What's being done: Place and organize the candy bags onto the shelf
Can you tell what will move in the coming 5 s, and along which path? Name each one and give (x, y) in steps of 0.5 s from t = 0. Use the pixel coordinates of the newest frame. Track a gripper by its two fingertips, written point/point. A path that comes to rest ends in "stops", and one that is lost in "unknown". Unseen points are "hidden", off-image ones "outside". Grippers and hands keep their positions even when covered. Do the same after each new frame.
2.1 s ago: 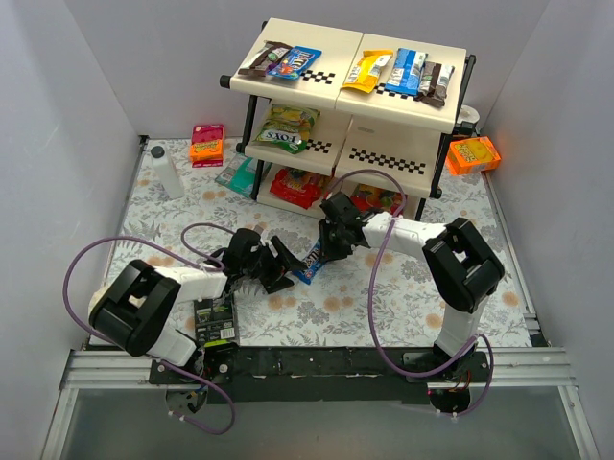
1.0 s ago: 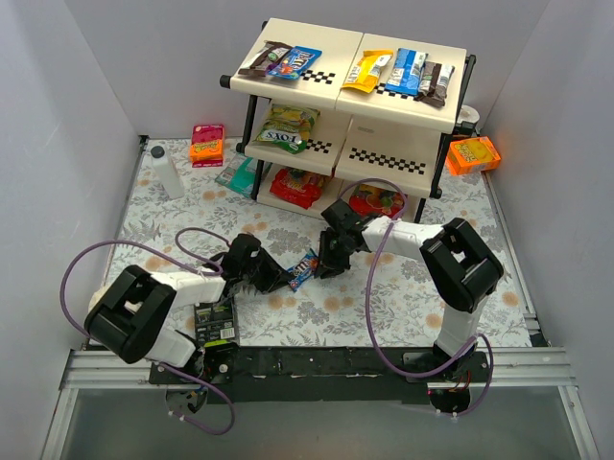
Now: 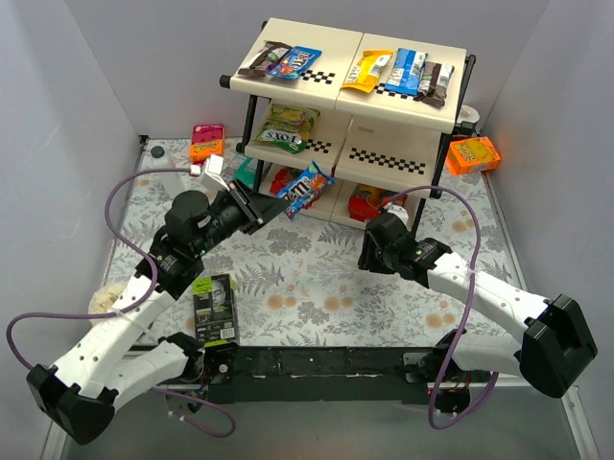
blue M&M's candy bag: (304, 191) (329, 83) (336, 53) (338, 49) (335, 55) (330, 63) (327, 68) stops
robot's left gripper: (286, 203)/(289, 201) (313, 104)/(315, 100) (322, 75)/(323, 70) (324, 72)/(326, 67) (324, 75)/(327, 66) (323, 78)/(325, 69) (318, 94)/(322, 78) (278, 153)/(295, 126) (215, 214)/(233, 183) (205, 220)/(219, 191) (227, 205)/(234, 178)
robot's right gripper: (360, 261)/(372, 263) (364, 260)/(376, 262) (370, 263)/(382, 265) (372, 261)/(384, 263) (374, 263)/(386, 264) (375, 264)/(387, 266) (375, 265)/(387, 267) (370, 264)/(393, 267) (370, 261)/(397, 266) (372, 252)/(399, 257) (375, 247)/(402, 253)

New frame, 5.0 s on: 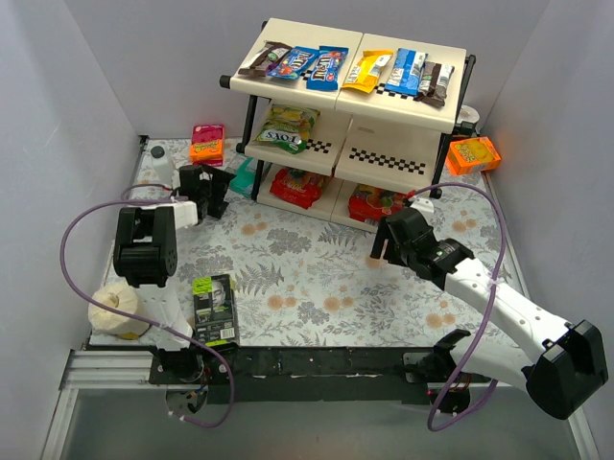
teal candy bag: (242, 174) (242, 174) (239, 172) (233, 177) (242, 204) (276, 242) (295, 262) (295, 263) (296, 264) (301, 264) (302, 265)
pink and orange box: (207, 145) (207, 145) (206, 145) (199, 148) (192, 150) stops
robot's left gripper: (227, 203)/(234, 176) (234, 188)/(237, 167) (238, 182)/(238, 181) (231, 194)/(232, 193) (237, 214)/(238, 213) (268, 257)/(270, 256) (274, 281)/(281, 276) (266, 285)/(280, 272) (272, 283)/(279, 270) (275, 279)/(283, 267) (269, 282)/(285, 263)
robot's right gripper: (375, 247)/(403, 253) (381, 247)/(408, 254) (384, 248)/(409, 254) (380, 249)/(405, 255) (375, 249)/(397, 254) (371, 252)/(393, 257) (350, 267)/(370, 266) (310, 254)/(326, 247) (305, 251)/(317, 248) (307, 256)/(319, 255) (310, 257)/(321, 256)

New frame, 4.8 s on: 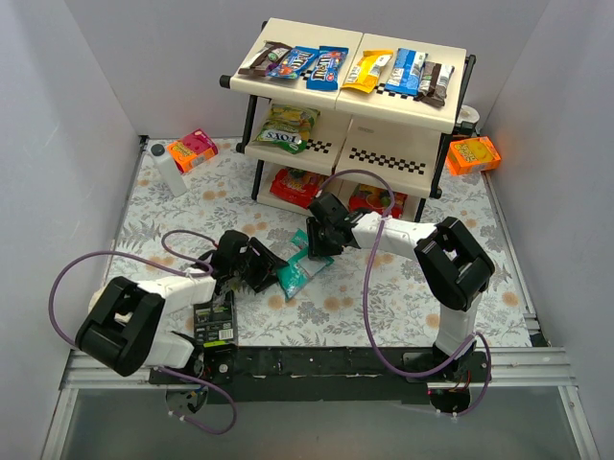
teal candy bag: (303, 264) (301, 266) (301, 268) (298, 269) (302, 218) (335, 167) (363, 145) (381, 137) stops
robot's left gripper: (277, 279)/(287, 264) (265, 285)/(281, 266) (279, 276)/(283, 272) (274, 277)/(277, 274) (282, 225)/(284, 223) (309, 172)/(310, 169) (356, 147)/(357, 144) (373, 135)/(374, 133) (374, 146)/(377, 143) (365, 154)/(374, 141) (314, 183)/(322, 170)
robot's right gripper: (309, 256)/(320, 255) (310, 258)/(321, 257) (309, 259)/(320, 259) (319, 257)/(332, 256) (359, 262)/(388, 262) (381, 261)/(412, 266) (392, 263)/(422, 271) (399, 268)/(428, 276) (400, 269)/(429, 276) (401, 269)/(430, 276) (392, 225)/(419, 229)

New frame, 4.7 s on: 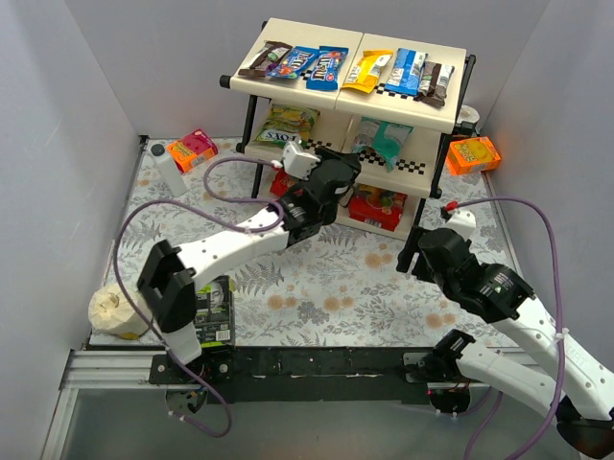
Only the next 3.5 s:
robot's left gripper: (345, 168)/(354, 155) (287, 213)/(297, 200) (262, 239)/(273, 226) (252, 252)/(264, 239) (252, 253)/(264, 239) (248, 256)/(269, 234) (236, 239)/(265, 218) (227, 235)/(260, 217)
robot's right gripper: (400, 255)/(429, 262) (390, 189)/(397, 189) (383, 141)/(383, 141) (380, 134)/(380, 134) (382, 155)/(382, 155) (387, 147)/(390, 147) (404, 182)/(440, 185) (421, 242)/(454, 250)

